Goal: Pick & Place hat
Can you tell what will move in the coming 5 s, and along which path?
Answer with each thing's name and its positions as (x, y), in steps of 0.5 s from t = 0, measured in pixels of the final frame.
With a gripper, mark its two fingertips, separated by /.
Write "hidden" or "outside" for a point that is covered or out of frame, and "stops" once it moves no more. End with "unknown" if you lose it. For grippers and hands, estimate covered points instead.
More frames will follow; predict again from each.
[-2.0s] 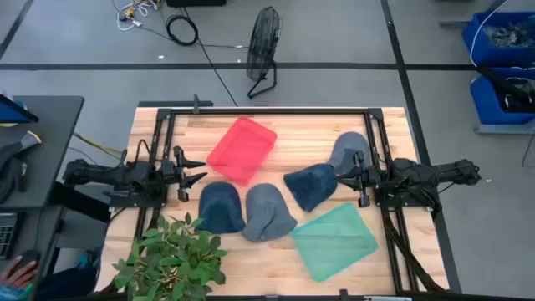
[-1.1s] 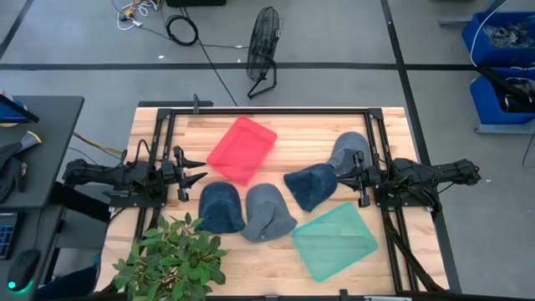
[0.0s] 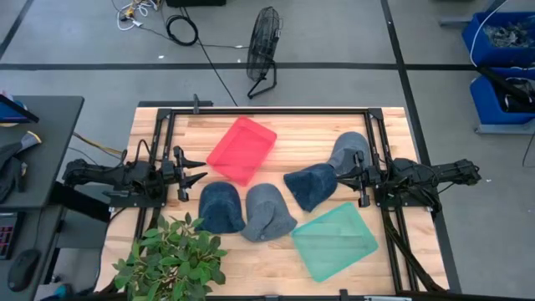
robot's left gripper: (206, 164)/(207, 173) (206, 164)/(207, 173) (206, 164)/(207, 173) (206, 164)/(207, 173) (206, 164)/(207, 173) (204, 161)/(205, 170) (203, 161)/(204, 169) (186, 146)/(186, 155) (204, 161)/(205, 169) (214, 177)/(216, 184) (213, 191)/(216, 198)

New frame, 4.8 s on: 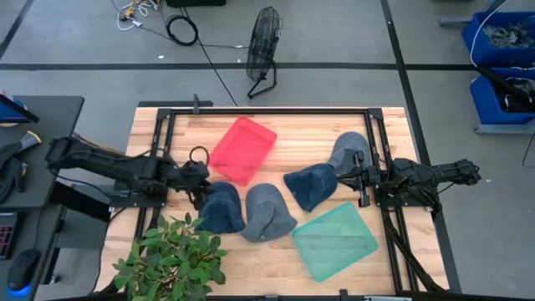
dark blue cap: (221, 208) (222, 208) (223, 207) (235, 194) (240, 165) (236, 145) (233, 145) stops
robot's left gripper: (212, 185)/(214, 192) (214, 199)/(216, 206) (216, 199)/(217, 205) (232, 196)/(232, 197) (235, 152)/(235, 153) (234, 137)/(234, 138) (232, 136)/(232, 137) (234, 139)/(234, 144) (240, 133)/(240, 143) (254, 146)/(254, 157) (262, 161)/(262, 172)

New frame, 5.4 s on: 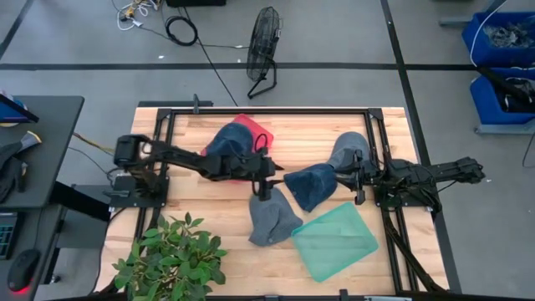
dark blue cap: (312, 186) (312, 186) (312, 186) (312, 186) (293, 172) (269, 154) (249, 141) (242, 145) stops
robot's left gripper: (284, 170)/(285, 181) (286, 167)/(288, 177) (290, 170)/(291, 179) (288, 172)/(288, 181) (291, 174)/(291, 174) (282, 152)/(282, 152) (242, 130)/(243, 130) (228, 136)/(228, 136) (227, 135)/(231, 141) (238, 129)/(242, 138) (241, 133)/(245, 141)

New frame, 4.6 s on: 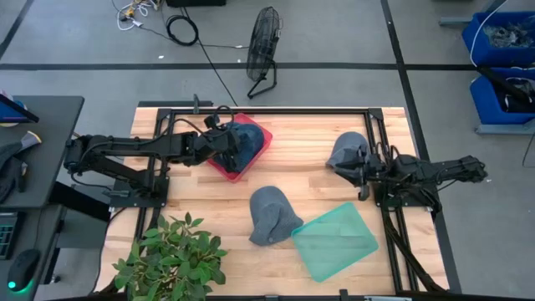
gray cap: (350, 156) (350, 156) (350, 156) (350, 156) (350, 156) (350, 156) (344, 156) (337, 156) (332, 163) (341, 207) (350, 234)
robot's left gripper: (238, 129)/(242, 138) (246, 141)/(250, 150) (253, 163)/(254, 173) stops
robot's right gripper: (336, 173)/(336, 166) (325, 181)/(325, 174) (323, 181)/(323, 174) (334, 151)/(337, 145) (332, 146)/(336, 142) (342, 156)/(347, 152) (330, 159)/(337, 153) (328, 159)/(328, 158) (331, 159)/(332, 159) (349, 216)/(349, 216) (347, 231)/(347, 231)

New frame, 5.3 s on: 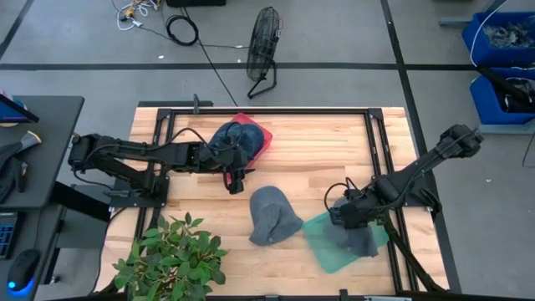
gray cap: (352, 228) (350, 224) (349, 219) (349, 219) (349, 220) (354, 223) (364, 236) (363, 242) (358, 245) (356, 251) (362, 268)
green plastic tray: (345, 234) (348, 230) (350, 226) (350, 226) (350, 226) (353, 231) (355, 245) (354, 250) (352, 253) stops
robot's right gripper: (345, 229)/(346, 229) (351, 215)/(354, 216) (347, 215)/(349, 214) (361, 206)/(365, 204) (353, 208)/(358, 201) (362, 215)/(363, 214) (374, 231)/(374, 231) (367, 235)/(367, 235) (361, 236)/(362, 236) (371, 242)/(371, 241) (372, 264)/(372, 264)

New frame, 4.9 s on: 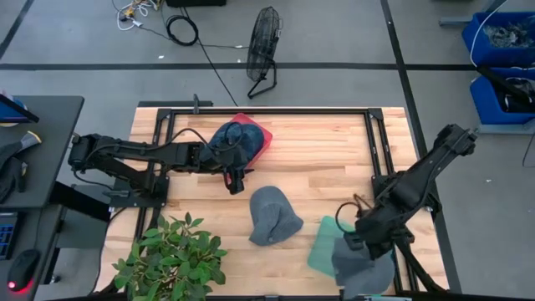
gray cap: (363, 266) (359, 276) (365, 247) (358, 236) (364, 241) (355, 234) stops
green plastic tray: (350, 255) (350, 255) (354, 254) (358, 227) (359, 238) stops
robot's right gripper: (375, 260)/(375, 260) (368, 268)/(369, 268) (375, 243)/(376, 243) (367, 230)/(368, 230) (375, 238)/(377, 238) (366, 229)/(367, 229) (366, 235)/(374, 232) (350, 231)/(354, 224) (320, 199)/(321, 187) (284, 209)/(285, 198) (280, 206)/(281, 197)

